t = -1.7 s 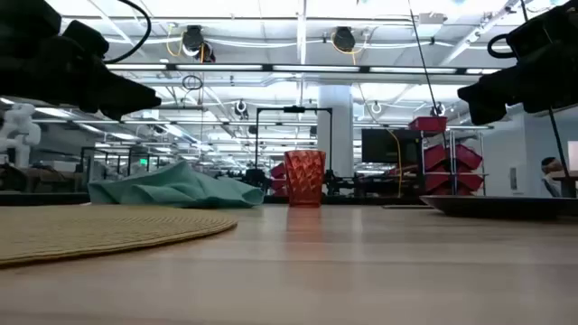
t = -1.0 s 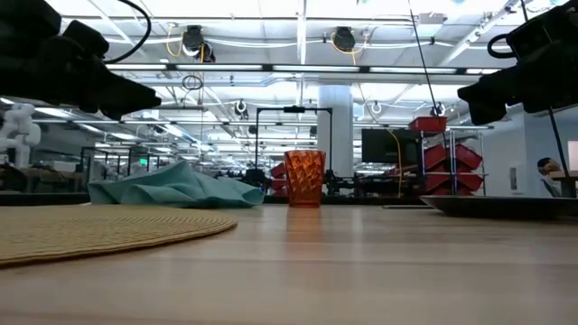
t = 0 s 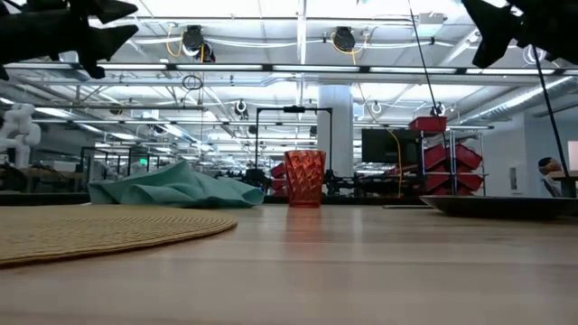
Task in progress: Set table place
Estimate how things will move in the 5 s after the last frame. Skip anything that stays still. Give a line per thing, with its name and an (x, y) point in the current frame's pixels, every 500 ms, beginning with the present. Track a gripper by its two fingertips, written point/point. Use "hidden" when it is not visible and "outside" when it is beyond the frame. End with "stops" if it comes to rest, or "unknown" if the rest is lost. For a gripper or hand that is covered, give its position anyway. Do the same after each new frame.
robot's left gripper: (142, 25)/(141, 8) outside outside outside (220, 81)/(225, 79) (158, 102)/(152, 90) (91, 130)/(84, 123) (40, 148)/(41, 148) (64, 168)/(74, 169) (75, 190)/(85, 194) (74, 205)/(85, 206)
robot's right gripper: outside outside outside/(368, 4) (339, 56)/(344, 65) (374, 91)/(381, 98) (379, 93)/(385, 101) (378, 78)/(383, 90) (388, 56)/(390, 71) (393, 46)/(394, 62) (395, 48)/(397, 64) (401, 43)/(401, 59)

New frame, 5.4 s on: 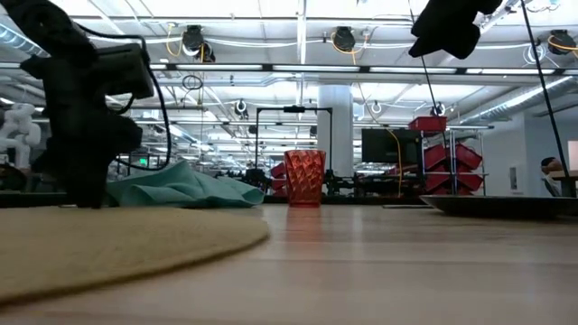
round woven placemat: (77, 244) (135, 265) (135, 265) (168, 266) (222, 268) (264, 259) (287, 265) stops
robot's left gripper: (85, 212)/(92, 209) (195, 163)/(195, 163) (125, 116)/(125, 116) outside (6, 273)/(6, 273) (175, 246)/(175, 246) (233, 131)/(233, 131) (195, 90)/(194, 85) (352, 132)/(357, 124) (404, 153)/(408, 146) (411, 132)/(416, 124)
robot's right gripper: (413, 37)/(411, 55) (416, 38)/(415, 57) (427, 30)/(424, 51) (425, 29)/(422, 49) (424, 28)/(422, 49) (431, 37)/(428, 56) (444, 55)/(440, 71) (437, 62)/(438, 78) (445, 107)/(460, 109) (474, 114)/(495, 113) (505, 163)/(505, 163)

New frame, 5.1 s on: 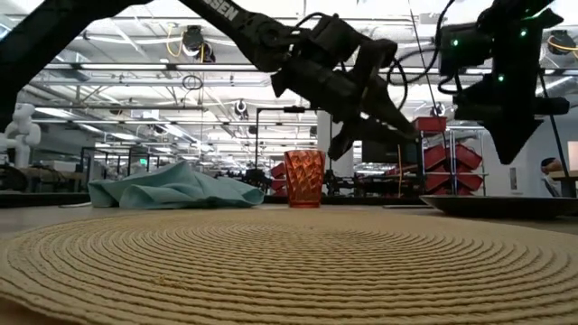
round woven placemat: (291, 267) (291, 267) (291, 267) (291, 267) (291, 267) (291, 267) (291, 267) (291, 267) (283, 268) (275, 269) (275, 269)
dark floral ceramic plate: (506, 206) (506, 206) (497, 202) (464, 204) (448, 206) (448, 206) (448, 206) (448, 206) (423, 205) (396, 205) (396, 205)
red textured cup: (304, 178) (304, 178) (304, 178) (304, 178) (304, 178) (304, 178) (299, 177) (293, 177) (288, 179) stops
robot's left gripper: (409, 139)/(414, 130) (395, 159)/(399, 152) (391, 133)/(395, 126) (361, 157)/(365, 152) (349, 179)/(355, 174) (351, 177)/(359, 170) (347, 196)/(361, 184) (360, 187)/(374, 174) (360, 187)/(373, 175) (344, 187)/(357, 179) (308, 182)/(322, 177)
robot's right gripper: (510, 166)/(510, 166) (553, 179)/(553, 179) (560, 202)/(560, 202) (513, 208)/(513, 208) (517, 201)/(517, 201) (515, 201)/(515, 201) (539, 221)/(539, 221) (536, 220)/(536, 220) (530, 220)/(530, 220) (494, 215)/(494, 215) (477, 192)/(477, 192)

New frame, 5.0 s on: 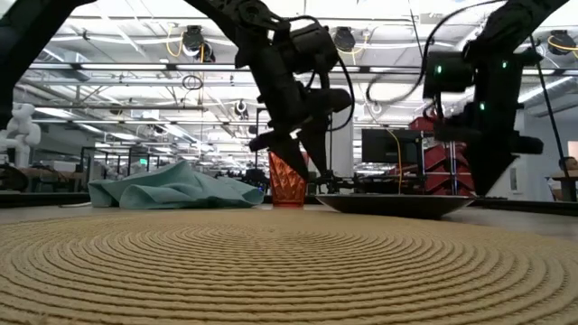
dark floral ceramic plate: (396, 205) (396, 205) (403, 204) (432, 192) (423, 161) (389, 169) (301, 176) (214, 193) (222, 204) (229, 215) (226, 228)
robot's left gripper: (308, 180)/(322, 175) (314, 191)/(328, 185) (324, 205)/(335, 200) (360, 169)/(360, 169) (362, 124)/(362, 124) (355, 128)/(355, 128) (288, 94)/(288, 94) (241, 122)/(241, 122) (231, 161)/(231, 161) (229, 172)/(229, 172) (231, 176)/(233, 172)
robot's right gripper: (481, 196)/(481, 196) (456, 141)/(456, 141) (433, 114)/(433, 114) (437, 115)/(437, 115) (449, 118)/(449, 118) (453, 125)/(458, 137) (448, 145)/(454, 158) (443, 137)/(447, 151) (437, 131)/(442, 146) stops

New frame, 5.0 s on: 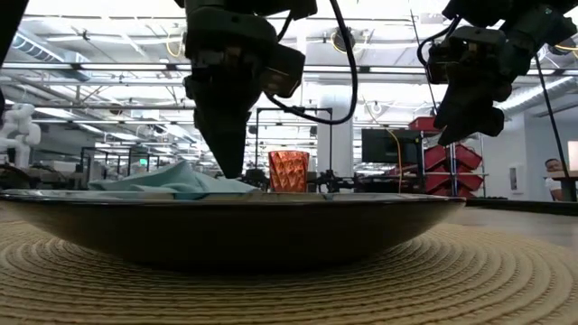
robot's left gripper: (229, 176)/(232, 172) (218, 99)/(219, 97) (173, 52)/(180, 49) (174, 143)/(182, 145) (179, 182)/(184, 188) (169, 194)/(172, 197) (207, 143)/(207, 143) (200, 149)/(207, 151) (175, 161)/(189, 165) (168, 174)/(181, 181) (187, 176)/(187, 176)
robot's right gripper: (435, 129)/(440, 145) (395, 81)/(399, 104) (354, 74)/(357, 93) (336, 107)/(340, 122) stops

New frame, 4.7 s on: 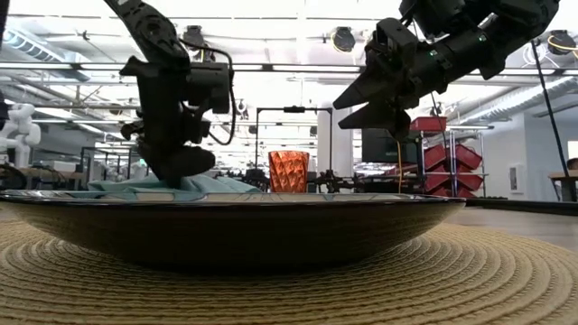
teal cloth napkin: (174, 192) (187, 181) (180, 168) (177, 177) (177, 177) (177, 177) (178, 177) (191, 177) (220, 176) (243, 177) (248, 178)
robot's left gripper: (167, 184)/(174, 189) (204, 146)/(204, 146) (177, 126)/(177, 126) (172, 147)/(172, 147) (175, 146)/(175, 146) (179, 144)/(179, 144) (175, 144)/(175, 144) (182, 141)/(182, 141) (223, 112)/(227, 97) (242, 128)/(248, 122) (260, 164)/(261, 172)
robot's right gripper: (333, 108)/(338, 126) (338, 104)/(339, 122) (322, 156)/(328, 163) (290, 189)/(295, 179) (286, 200)/(291, 187) (280, 196)/(283, 188) (271, 197)/(275, 190) (281, 189)/(281, 189) (338, 162)/(338, 162) (390, 175)/(390, 175) (395, 177)/(395, 177)

